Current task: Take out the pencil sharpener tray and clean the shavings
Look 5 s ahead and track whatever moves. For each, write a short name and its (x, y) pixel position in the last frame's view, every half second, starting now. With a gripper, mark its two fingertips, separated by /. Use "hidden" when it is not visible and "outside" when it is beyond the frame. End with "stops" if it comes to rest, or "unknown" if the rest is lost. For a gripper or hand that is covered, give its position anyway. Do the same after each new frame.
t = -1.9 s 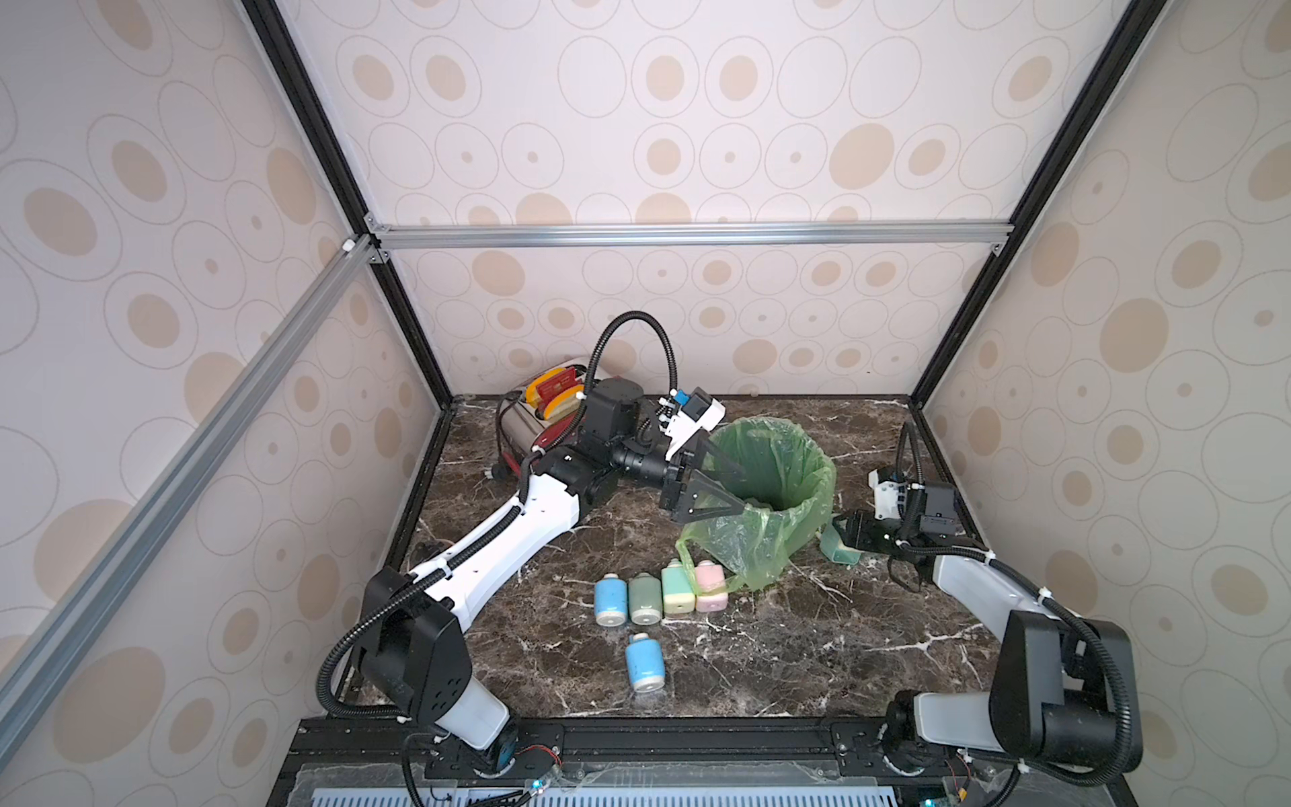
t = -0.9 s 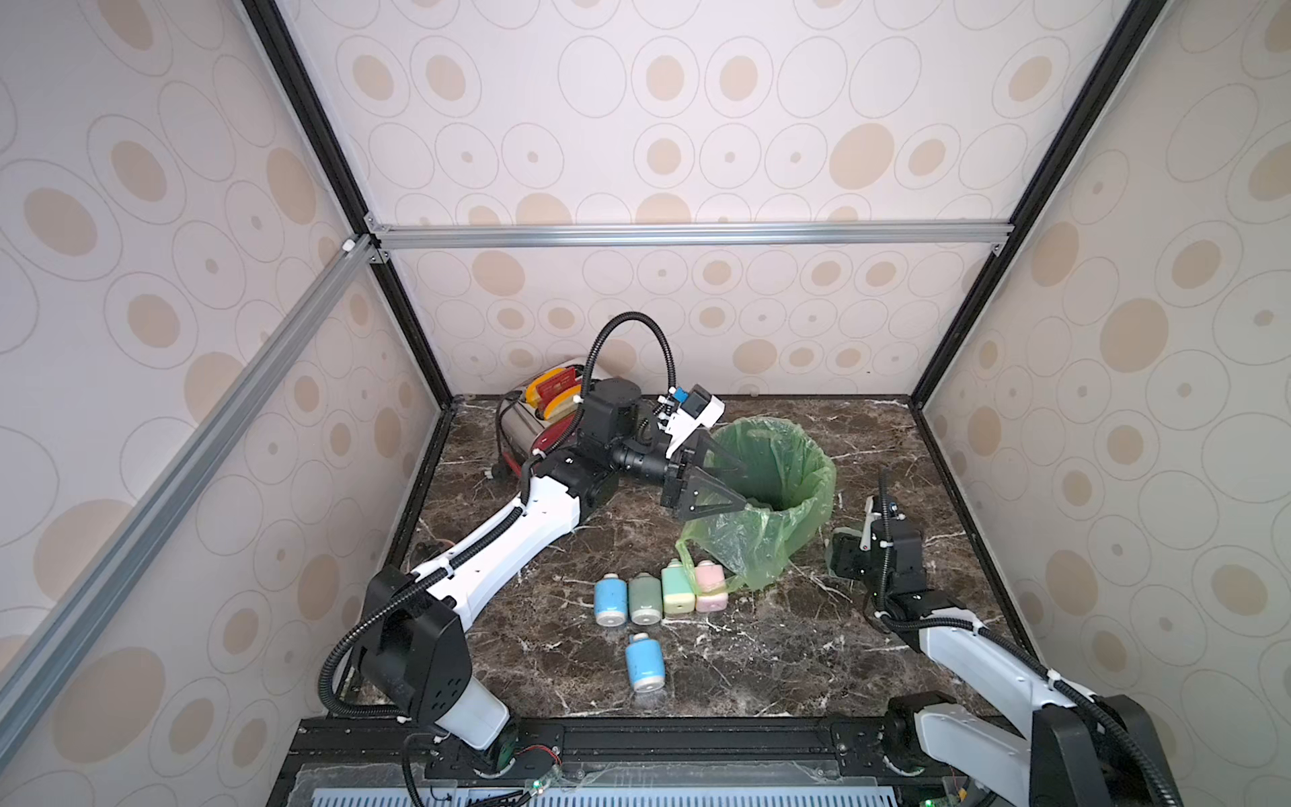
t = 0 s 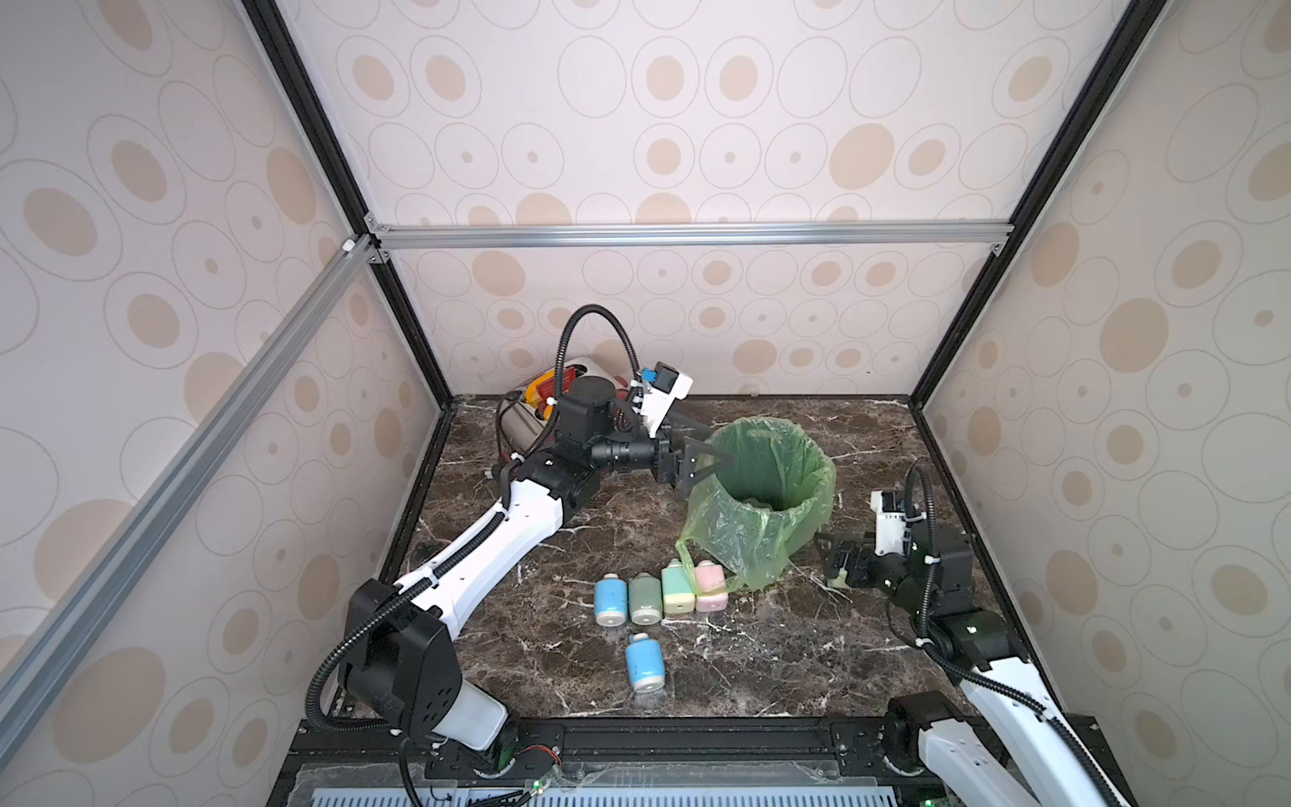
pink pencil sharpener: (710, 585) (710, 585) (710, 585) (710, 585) (710, 585) (710, 585) (710, 585) (719, 598) (734, 617) stops
bin with green bag: (758, 500) (758, 500) (748, 474) stops
left gripper: (730, 456)/(716, 432) (672, 442)/(658, 420) (660, 440)/(639, 412) (662, 440)/(643, 414) (661, 440)/(643, 414) (660, 442)/(643, 416) (660, 442)/(643, 416) (660, 442)/(643, 416) (664, 441)/(648, 416) (670, 440)/(656, 416) (691, 437)/(672, 414)
right gripper: (829, 575)/(831, 549) (761, 623)/(758, 593) (710, 593)/(706, 565) (708, 615)/(698, 585) (709, 614)/(699, 584) (711, 614)/(703, 586) (707, 608)/(710, 581) (714, 612)/(727, 588) (723, 634)/(740, 611) stops

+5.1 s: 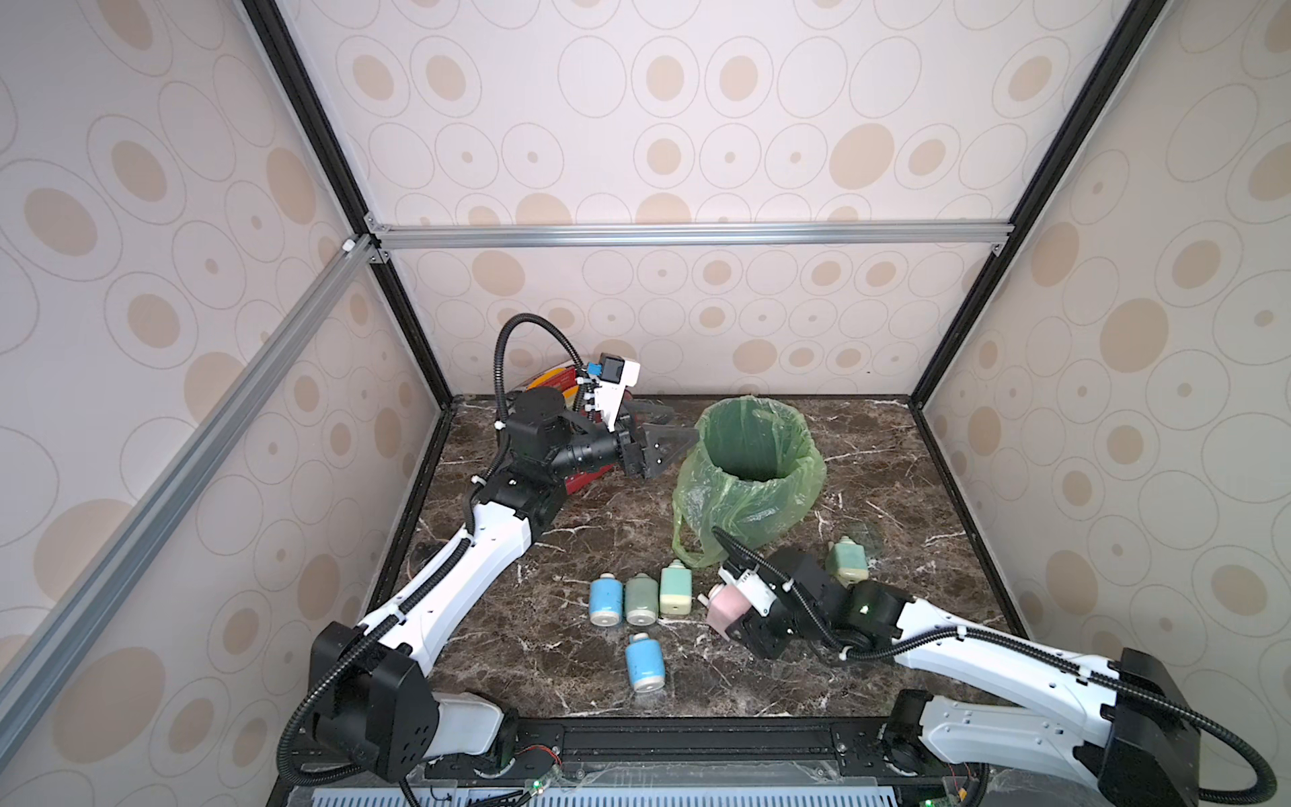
pink pencil sharpener: (728, 609) (726, 533) (730, 526) (734, 518) (734, 518) (731, 509) (719, 470) (721, 465) (723, 469) (724, 476) (727, 483)
left gripper: (696, 436)/(676, 414) (724, 494)/(718, 456) (731, 506)/(726, 472) (738, 518)/(734, 488) (739, 517)/(735, 490) (737, 508)/(732, 484) (723, 472)/(716, 451) (721, 467)/(714, 447) (722, 471)/(716, 451) (723, 477)/(717, 457) (726, 483)/(721, 462)
right gripper: (728, 631)/(740, 607) (730, 551)/(744, 527) (734, 543)/(747, 520) (738, 535)/(750, 512) (735, 537)/(750, 514) (732, 534)/(750, 508) (730, 514)/(748, 481) stops

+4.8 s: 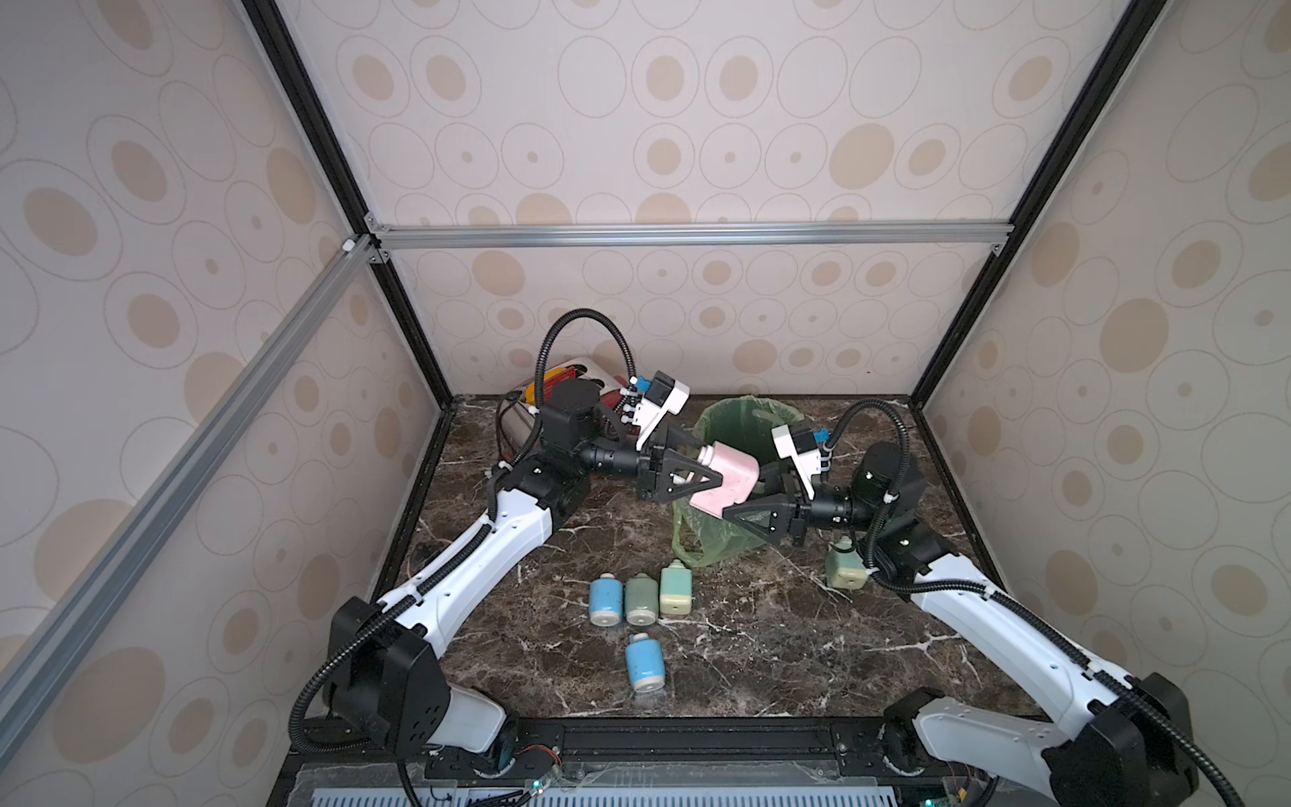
pink pencil sharpener: (724, 480) (730, 486) (736, 490) (728, 479) (714, 461) (700, 447) (691, 446) stops
clear plastic shavings tray: hidden hidden (750, 510) (766, 513) (772, 499) (772, 469) (777, 431) (779, 422) (773, 419) (769, 420) (765, 432)
left gripper: (724, 480)/(718, 460) (728, 488)/(724, 466) (734, 492)/(730, 470) (726, 481)/(720, 460) (714, 464)/(706, 445) (703, 452)/(692, 433) (697, 452)/(683, 432) stops
right gripper: (722, 512)/(744, 480) (728, 521)/(748, 488) (738, 525)/(756, 498) (759, 526)/(772, 498) (768, 510)/(779, 485) (771, 481)/(778, 456) (776, 447)/(777, 416) (777, 440)/(777, 403) (771, 434)/(774, 399) (767, 436)/(769, 401) (762, 448)/(765, 414)

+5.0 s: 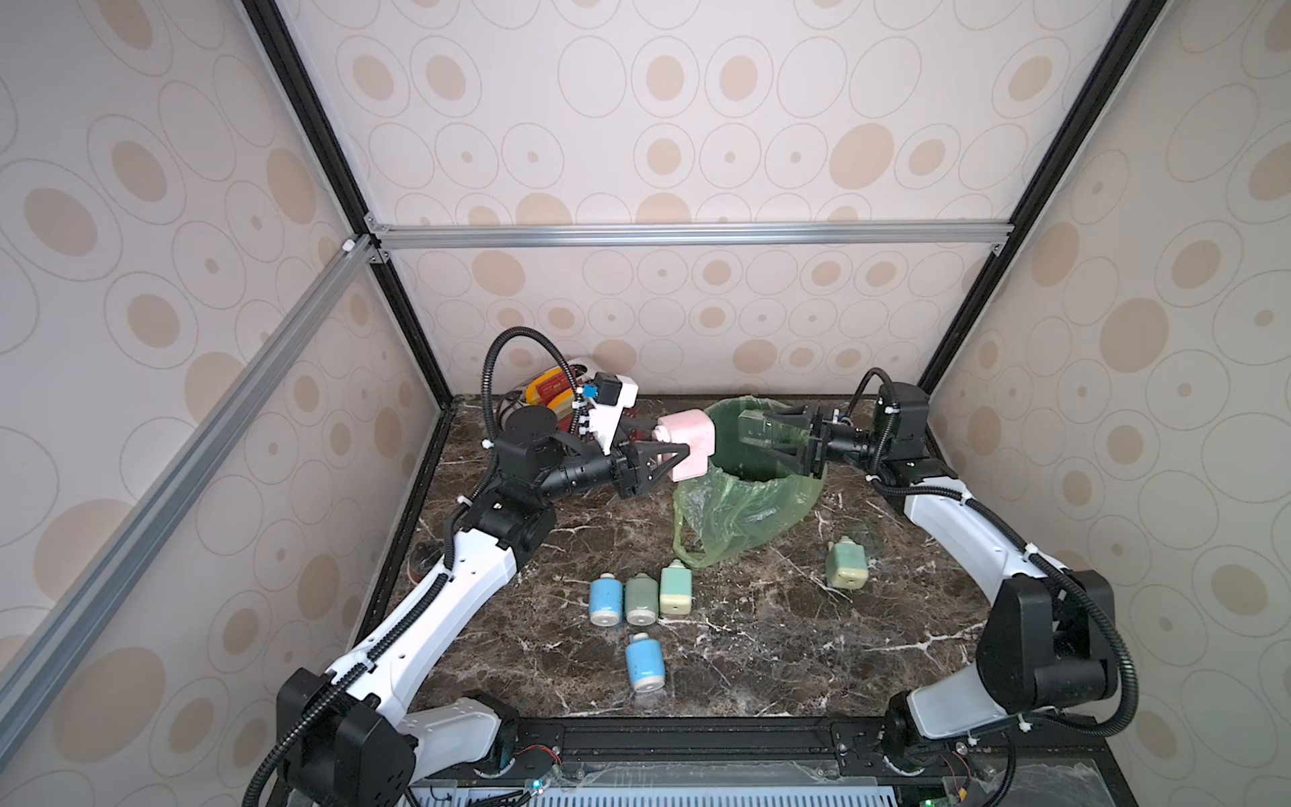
pink pencil sharpener: (686, 444) (686, 444) (686, 444) (686, 444) (688, 444) (694, 446) (694, 446) (694, 446) (696, 444) (731, 484) (746, 515)
clear plastic shavings tray: (765, 432) (767, 432) (777, 413) (781, 424) (793, 440) (775, 587) (799, 627) stops
left gripper: (692, 450)/(678, 430) (692, 450)/(678, 430) (692, 450)/(678, 430) (692, 450)/(678, 430) (694, 450)/(680, 430) (698, 450)/(686, 432) (698, 450)/(686, 432) (698, 450)/(686, 432) (700, 448)/(688, 430) (729, 487)/(722, 466) (740, 516)/(739, 491)
right gripper: (762, 448)/(765, 414) (765, 448)/(767, 414) (775, 429)/(777, 395) (779, 440)/(781, 408) (795, 456)/(795, 426) (765, 593)/(783, 573) (787, 636)/(801, 613) (793, 644)/(805, 619) (785, 638)/(787, 603) (767, 560)/(780, 536) (764, 524)/(778, 505)

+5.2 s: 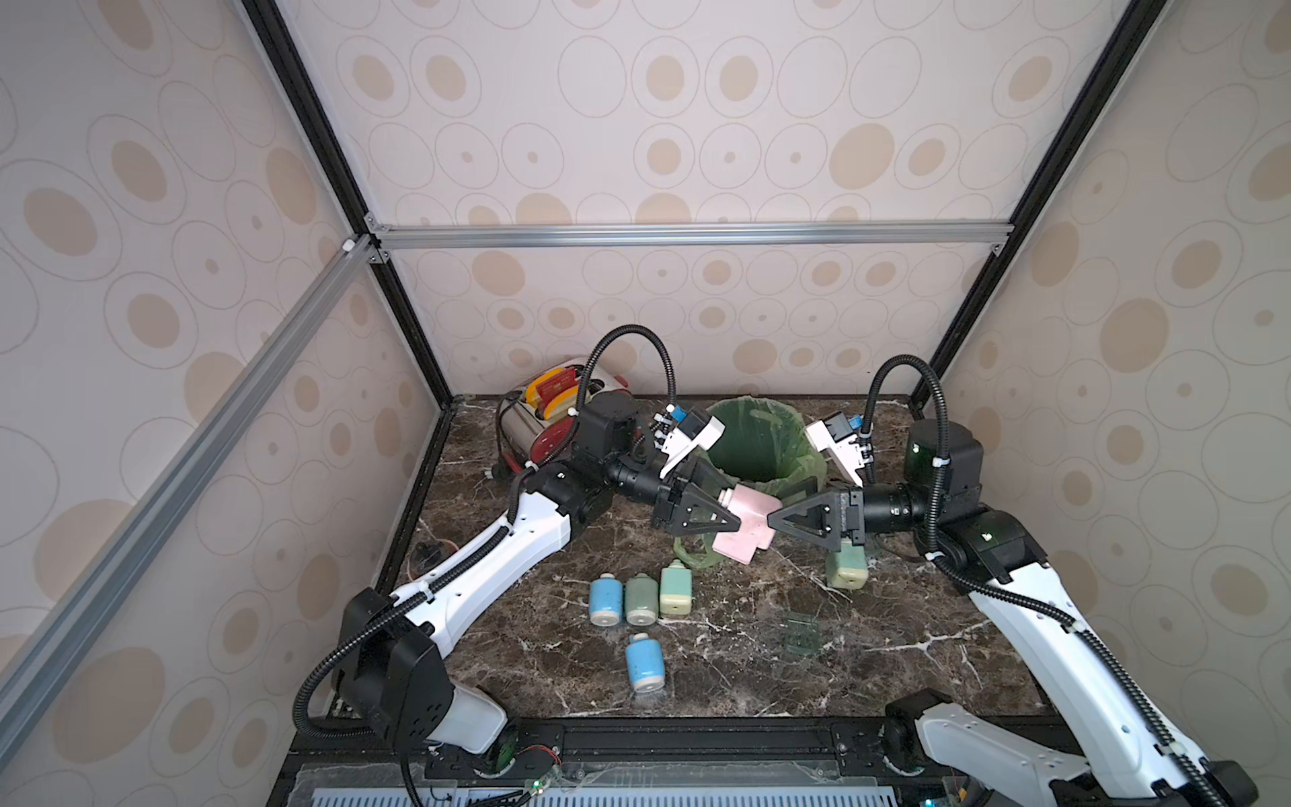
pink pencil sharpener: (746, 525) (742, 533) (744, 539) (746, 543) (765, 576) (793, 581) (809, 577) (814, 579) (815, 583) hidden hidden
left gripper: (740, 525)/(740, 498) (738, 533)/(738, 504) (740, 537)/(740, 508) (746, 543)/(744, 504) (735, 486)/(724, 457) (727, 453)/(707, 425) (725, 445)/(702, 417) (722, 444)/(700, 415) (705, 448)/(685, 418) (664, 450)/(648, 420) (648, 452)/(634, 420)
right gripper: (767, 521)/(779, 502) (752, 529)/(767, 508) (746, 537)/(762, 514) (744, 545)/(761, 523) (759, 578)/(776, 560) (782, 585)/(800, 569) (796, 579)/(815, 565) (797, 583)/(814, 565) (790, 593)/(801, 566) (777, 601)/(781, 569) (733, 602)/(743, 573)

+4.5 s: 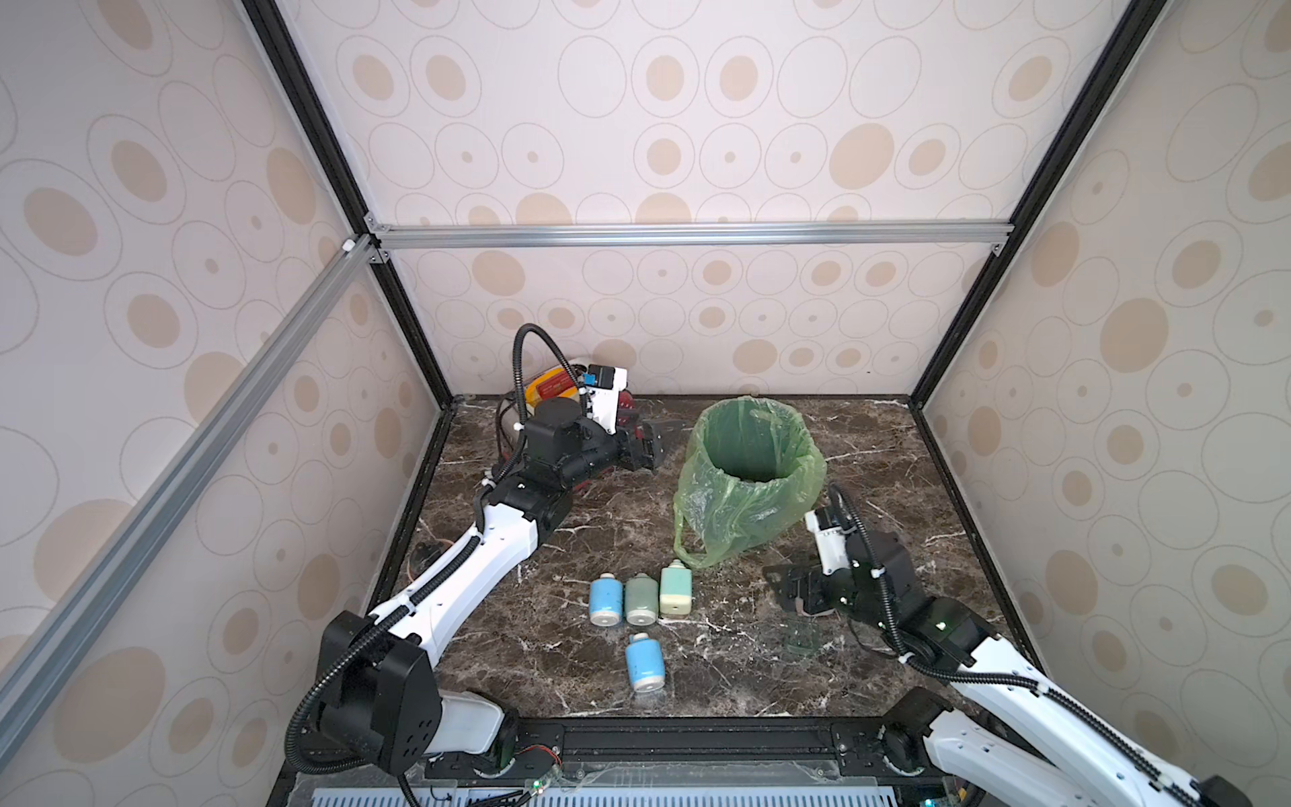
mint green pencil sharpener: (676, 589) (676, 589) (676, 589) (678, 587) (678, 587) (678, 586) (692, 595) (698, 604) (703, 611) stops
left gripper: (664, 450)/(648, 420) (648, 452)/(634, 420) (633, 455)/(621, 421) (624, 456)/(613, 422) (626, 456)/(616, 422) (628, 458)/(618, 424) (635, 459)/(627, 425) (639, 464)/(631, 430) (639, 464)/(631, 430) (644, 469)/(638, 433) (648, 472)/(643, 436)
right gripper: (777, 601)/(781, 569) (733, 602)/(743, 573) (690, 603)/(706, 577) (666, 601)/(686, 579) (667, 599)/(688, 579) (666, 596)/(688, 578) (683, 603)/(702, 583) (691, 613)/(708, 593) (698, 624)/(713, 602) (705, 629)/(718, 606) (708, 631)/(720, 607)

